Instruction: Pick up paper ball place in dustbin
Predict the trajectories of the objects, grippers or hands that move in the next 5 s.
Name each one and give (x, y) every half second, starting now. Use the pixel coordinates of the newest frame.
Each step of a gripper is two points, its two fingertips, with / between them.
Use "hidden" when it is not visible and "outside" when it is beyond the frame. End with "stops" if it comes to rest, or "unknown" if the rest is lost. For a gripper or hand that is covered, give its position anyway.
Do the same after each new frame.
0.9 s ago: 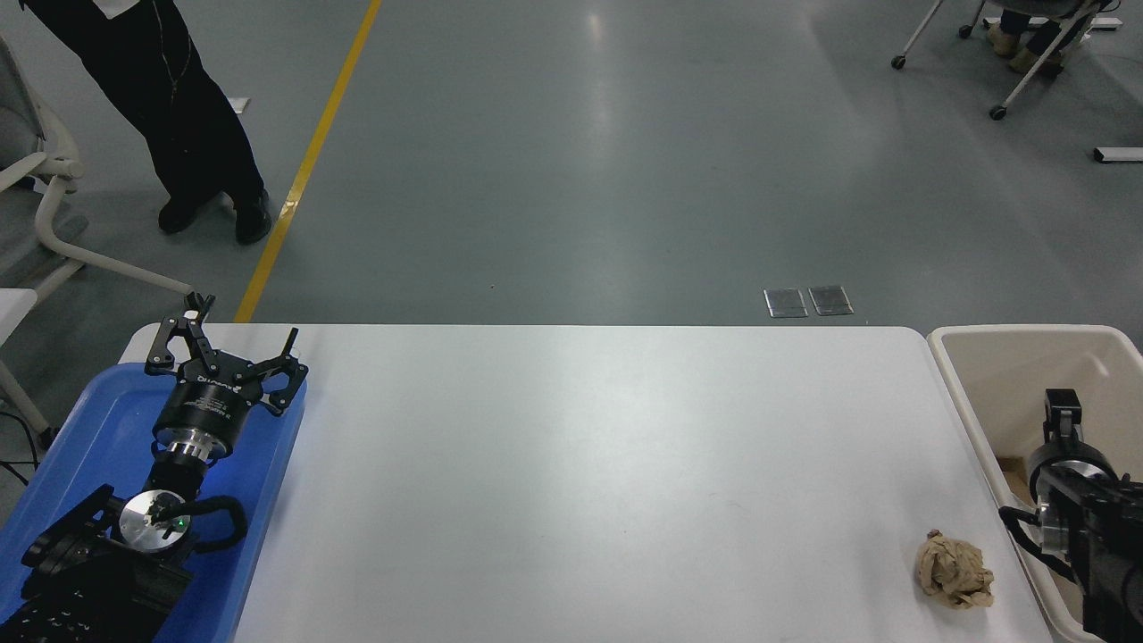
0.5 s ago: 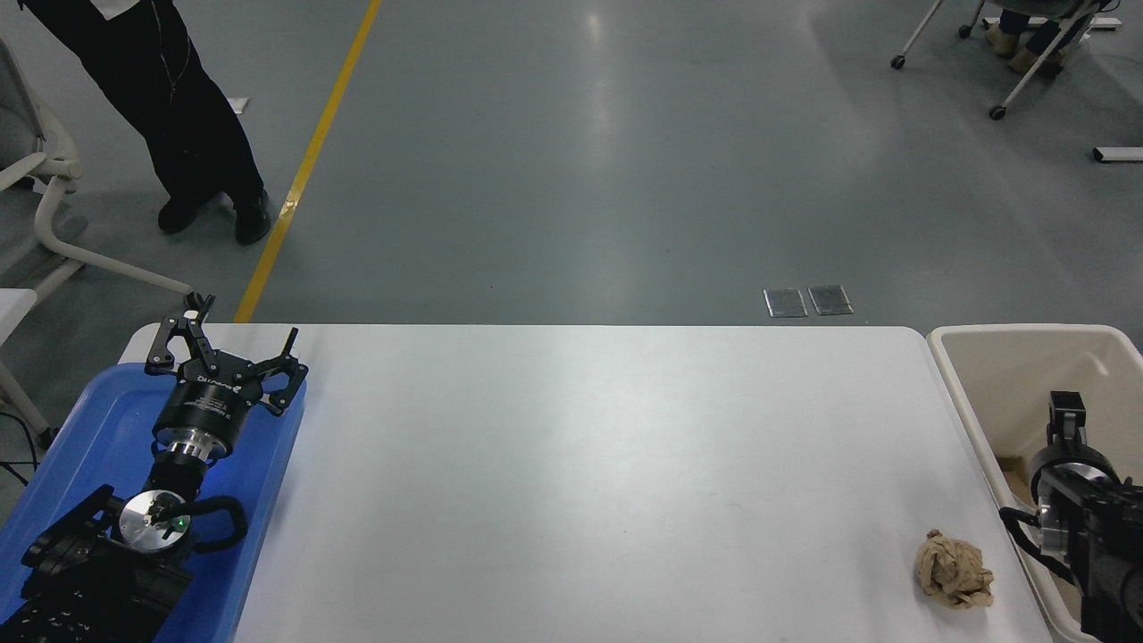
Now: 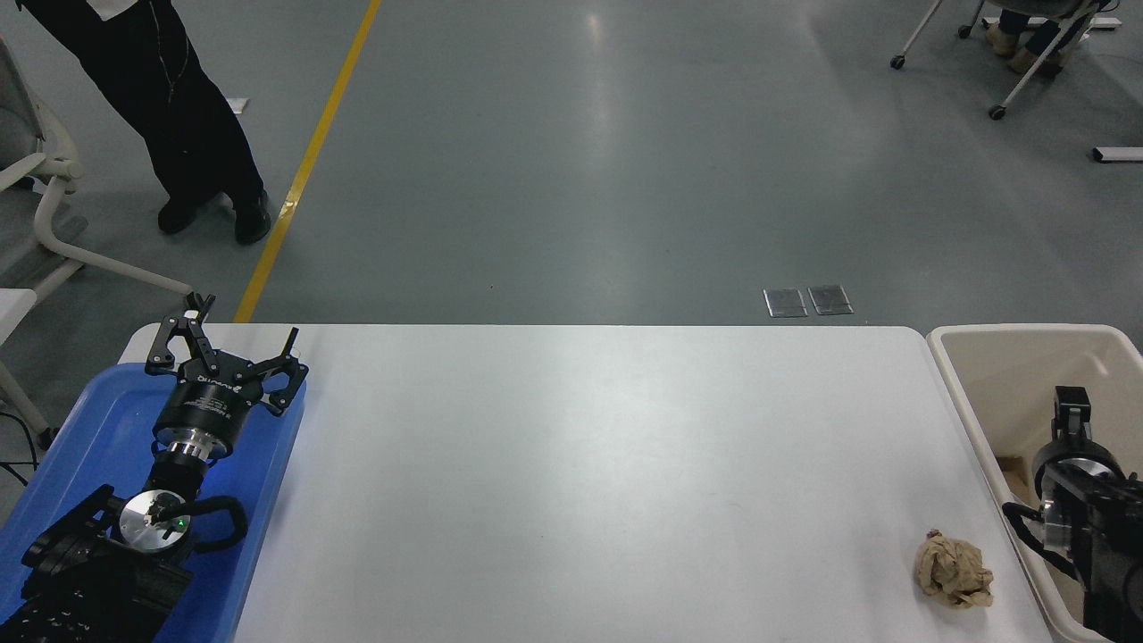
crumpled brown paper ball: (954, 570) (954, 570) (954, 570) (954, 570) (954, 570) (954, 570) (954, 570) (954, 570) (952, 570) (939, 570) (928, 573)
robot's right gripper: (1070, 405)/(1068, 472) (1086, 397)/(1087, 465) (1013, 313)/(1039, 376) (862, 274)/(928, 314) (912, 356)/(1015, 382) (959, 314)/(1078, 334) (968, 427)/(1076, 459) (988, 514)/(1076, 570) (957, 537)/(1028, 602) (921, 538)/(982, 605) (926, 571)/(930, 576)

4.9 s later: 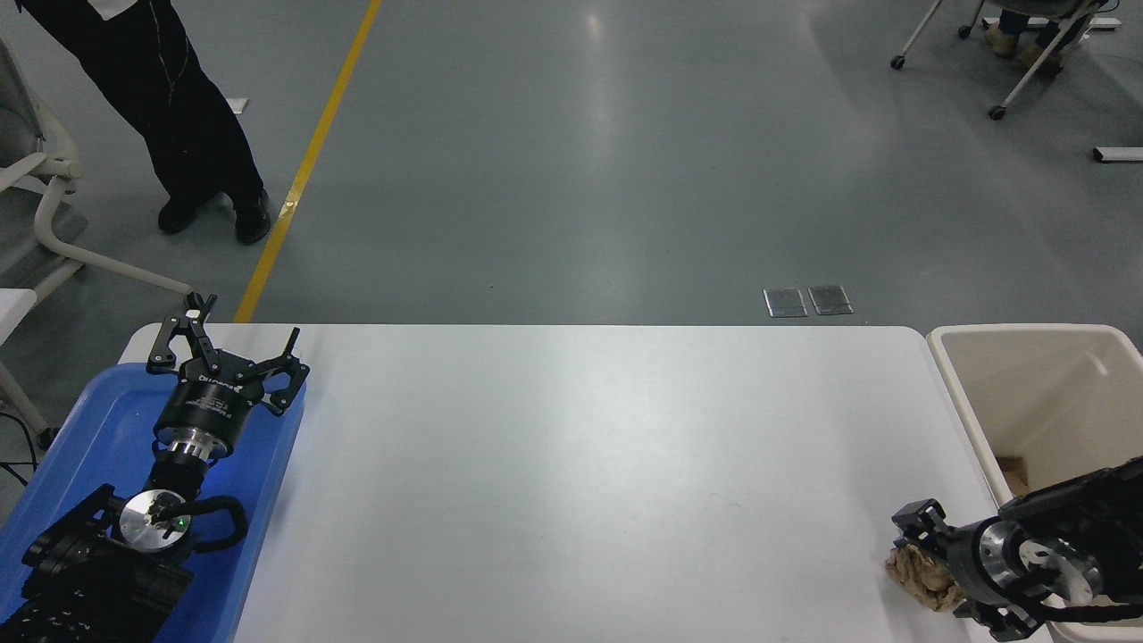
crumpled brown paper ball: (927, 573) (932, 572) (951, 506) (948, 420) (934, 343) (978, 343) (1059, 401) (1113, 468) hidden hidden hidden
robot's right gripper: (917, 560)/(941, 588) (934, 568)/(934, 568) (951, 535)/(951, 535) (937, 392)/(937, 392) (912, 323)/(912, 323) (957, 323)/(957, 323) (1054, 388)/(1054, 388) (1136, 463)/(1136, 463) (1093, 469)/outside (1082, 467)/(1136, 530) (984, 377)/(1041, 426)

